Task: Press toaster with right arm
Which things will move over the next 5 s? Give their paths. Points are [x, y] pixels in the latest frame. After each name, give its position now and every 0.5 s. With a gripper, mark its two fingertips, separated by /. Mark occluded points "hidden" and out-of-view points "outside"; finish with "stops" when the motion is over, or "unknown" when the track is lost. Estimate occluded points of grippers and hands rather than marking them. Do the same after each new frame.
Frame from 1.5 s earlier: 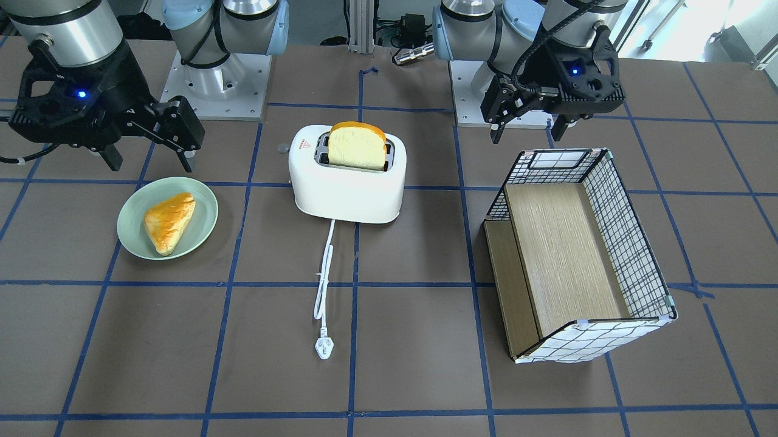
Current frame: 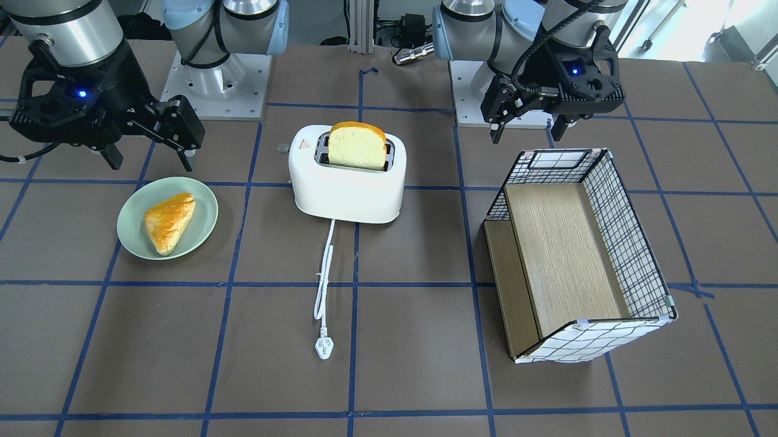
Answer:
robot's right gripper: [190, 167]/[124, 165] [187, 150]/[160, 149] [200, 136]/[199, 136] [233, 135]/[233, 135] [257, 138]/[257, 138] [266, 140]/[265, 140] [274, 144]/[274, 144] [278, 147]/[278, 147] stops

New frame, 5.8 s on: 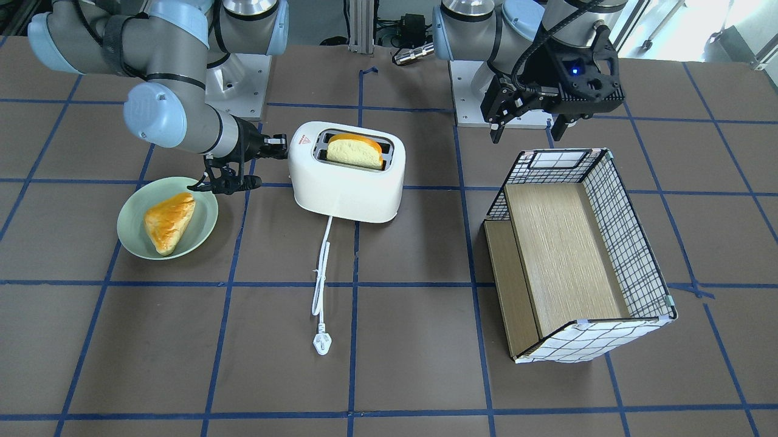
robot's right gripper: [283, 154]/[283, 154] [284, 158]/[283, 158] [284, 163]/[284, 163] [281, 164]/[281, 164] [260, 159]/[259, 159] [224, 156]/[193, 156] [186, 173]/[117, 174] [176, 167]/[101, 171] [188, 164]/[117, 168] [199, 164]/[132, 166] [192, 166]/[122, 167]

